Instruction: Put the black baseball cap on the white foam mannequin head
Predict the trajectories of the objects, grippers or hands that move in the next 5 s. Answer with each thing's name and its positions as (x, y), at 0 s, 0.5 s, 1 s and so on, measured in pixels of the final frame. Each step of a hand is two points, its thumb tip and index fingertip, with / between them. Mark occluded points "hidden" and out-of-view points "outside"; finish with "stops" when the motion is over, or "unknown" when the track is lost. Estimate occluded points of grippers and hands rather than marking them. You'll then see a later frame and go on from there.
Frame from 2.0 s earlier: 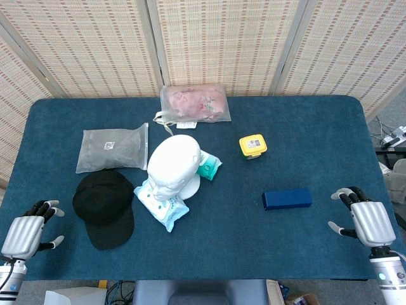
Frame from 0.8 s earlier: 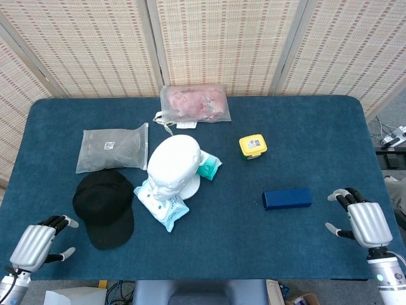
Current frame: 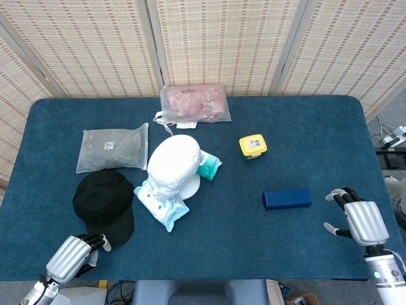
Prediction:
black baseball cap: (105, 208) (105, 208) (104, 207) (99, 200) (95, 194) stops
left robot hand: (95, 254)/(109, 249) (101, 247)/(116, 241) (101, 233)/(115, 228) (94, 220)/(107, 215) (89, 216)/(99, 210) (95, 228)/(103, 215) (103, 240)/(108, 217) (104, 236)/(109, 213) (103, 235)/(108, 214) (101, 234)/(105, 214) (98, 233)/(101, 214)

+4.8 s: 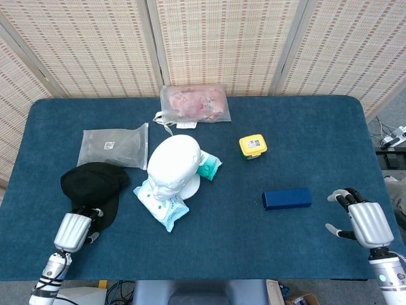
black baseball cap: (94, 195) (93, 195) (93, 194) (93, 189) (93, 184) (93, 179) (93, 176) (91, 176) (88, 176) (91, 172) (93, 164)
left robot hand: (98, 233)/(102, 215) (97, 233)/(99, 214) (95, 231)/(97, 212) (95, 225)/(95, 207) (96, 219)/(96, 204) (95, 212)/(95, 202) (94, 208)/(93, 201) (93, 206)/(91, 202) (89, 203)/(87, 200) (86, 200)/(84, 197) (82, 194)/(80, 191)

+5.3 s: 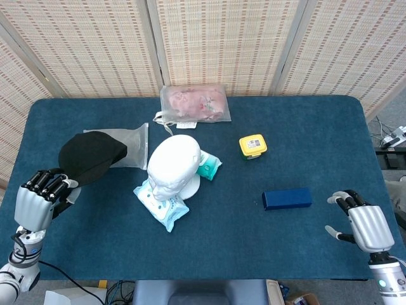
black baseball cap: (90, 158) (90, 148) (105, 144) (124, 145) (142, 147) (156, 152) (167, 158) (174, 164) (177, 167) (177, 172) (174, 174)
left robot hand: (79, 188)/(77, 185) (80, 181)/(77, 177) (95, 179)/(92, 176) (116, 181)/(114, 177) (142, 184)/(141, 179) (160, 191)/(160, 186) (172, 200)/(174, 195) (183, 207)/(185, 202) (189, 210)/(192, 206) (186, 213)/(189, 210) (180, 215)/(184, 211)

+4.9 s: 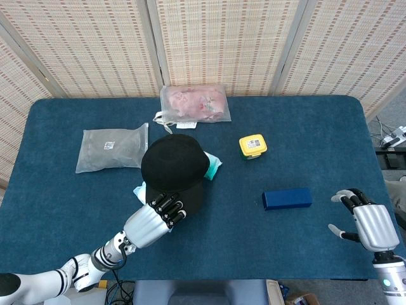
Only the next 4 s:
left robot hand: (181, 215)/(185, 212) (175, 215)/(182, 207) (168, 213)/(177, 202) (164, 213)/(173, 201) (161, 215)/(170, 200) (149, 218)/(157, 197) (123, 217)/(127, 192) (93, 225)/(95, 200) (71, 232)/(71, 217)

